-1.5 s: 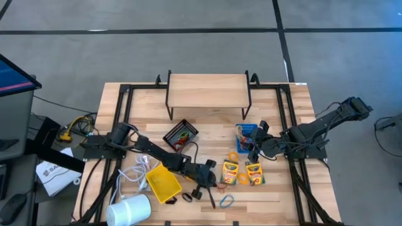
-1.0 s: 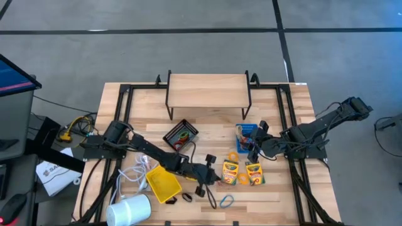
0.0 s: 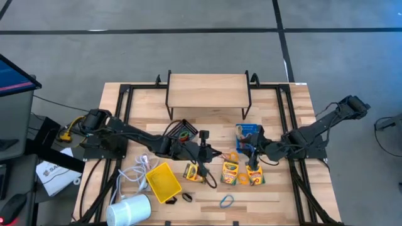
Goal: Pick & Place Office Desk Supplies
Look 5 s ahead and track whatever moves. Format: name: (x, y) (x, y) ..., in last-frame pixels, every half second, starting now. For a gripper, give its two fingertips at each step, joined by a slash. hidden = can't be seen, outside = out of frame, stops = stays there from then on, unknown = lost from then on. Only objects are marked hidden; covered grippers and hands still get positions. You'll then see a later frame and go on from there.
pink coiled cable: (225, 158) (223, 158) (221, 159) (220, 159) (222, 159) (222, 161) (221, 160) (221, 159) (223, 158) (222, 155) (229, 143)
robot's right gripper: (236, 148)/(238, 141) (226, 154)/(227, 147) (226, 159)/(227, 151) (225, 163)/(225, 155) (222, 161)/(223, 154) (223, 160)/(223, 155) (224, 160)/(224, 160) (224, 160)/(224, 160) (224, 160)/(224, 160) (224, 156)/(224, 156) (229, 139)/(229, 139)

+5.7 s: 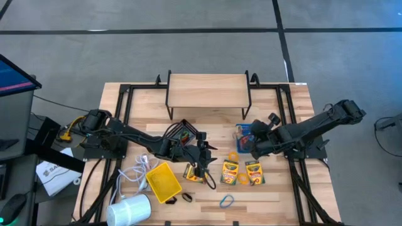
pink coiled cable: (239, 135) (244, 138) stops
robot's left gripper: (217, 149)/(217, 158) (217, 149)/(217, 158) (217, 149)/(217, 158) (218, 150)/(217, 158) (221, 184)/(219, 192) (226, 193)/(226, 201) (222, 195)/(226, 202) (222, 196)/(225, 202) (222, 196)/(225, 202) (221, 197)/(224, 204) (223, 199)/(226, 205)
robot's right gripper: (253, 125)/(253, 125) (254, 127)/(254, 127) (253, 133)/(253, 132) (251, 137)/(256, 132) (250, 141)/(255, 134) stops

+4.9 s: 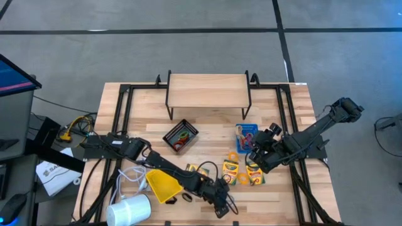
robot's left gripper: (223, 200)/(226, 206) (224, 197)/(226, 202) (224, 196)/(226, 201) (224, 196)/(226, 201) (224, 196)/(226, 201) (224, 196)/(225, 201) (210, 188)/(211, 194) (196, 192)/(196, 199) (191, 189)/(190, 197) (186, 189)/(186, 197) (186, 191)/(186, 198)

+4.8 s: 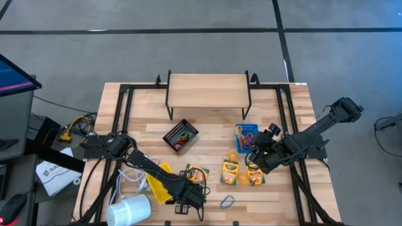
black coiled cable: hidden hidden hidden hidden hidden hidden hidden hidden (215, 141) (205, 138) (202, 139)
robot's left gripper: (187, 190)/(186, 197) (187, 191)/(186, 198) (187, 191)/(186, 198) (187, 190)/(187, 197) (188, 190)/(188, 196) (188, 190)/(188, 195) (188, 193)/(188, 193) (198, 175)/(198, 175) (213, 142)/(213, 142) (209, 136)/(209, 136) (201, 136)/(201, 136)
robot's right gripper: (249, 142)/(254, 135) (249, 142)/(254, 135) (249, 143)/(254, 135) (249, 143)/(254, 135) (248, 144)/(253, 137) (248, 144)/(253, 137) (248, 144)/(253, 137) (247, 141)/(252, 134) (236, 135)/(241, 127) (227, 145)/(230, 137) (215, 147)/(217, 137)

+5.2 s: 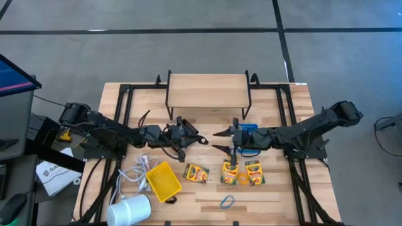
black coiled cable: (203, 141) (203, 142) (203, 145) (203, 146) (203, 146) (204, 146) (204, 147) (203, 147) (211, 144) (225, 139) (241, 133)
robot's left gripper: (202, 137)/(202, 137) (202, 138)/(202, 138) (202, 141)/(202, 141) (202, 142)/(202, 142) (205, 144)/(205, 144) (205, 144)/(205, 144) (205, 144)/(205, 144) (205, 140)/(205, 145) (199, 140)/(199, 148) (196, 143)/(196, 148) (196, 143)/(196, 148)
robot's right gripper: (212, 146)/(213, 136) (207, 150)/(207, 140) (207, 151)/(207, 141) (207, 151)/(207, 140) (204, 152)/(204, 142) (204, 151)/(204, 142) (204, 147)/(204, 146) (204, 147)/(204, 146) (208, 145)/(208, 145) (223, 137)/(223, 137) (242, 131)/(242, 130)

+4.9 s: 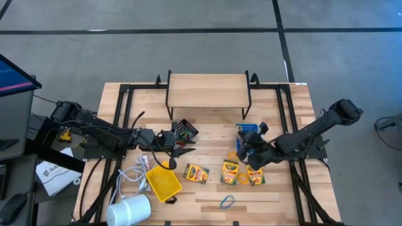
yellow plastic basket: (163, 182) (163, 182) (163, 182) (163, 182) (163, 182) (163, 182) (163, 182) (164, 179) (163, 176) stops
robot's left gripper: (196, 143)/(196, 148) (194, 143)/(194, 148) (194, 143)/(194, 148) (195, 158)/(194, 163) (193, 191)/(192, 196) (182, 203)/(182, 208) (176, 201)/(175, 206) (174, 198)/(174, 203) (175, 196)/(174, 200) (176, 195)/(175, 199) (178, 192)/(177, 197)
robot's right gripper: (239, 132)/(239, 132) (248, 128)/(249, 128) (246, 132)/(249, 130) (242, 138)/(249, 132) (229, 142)/(234, 134) (228, 168)/(228, 157) (236, 190)/(236, 179) stops

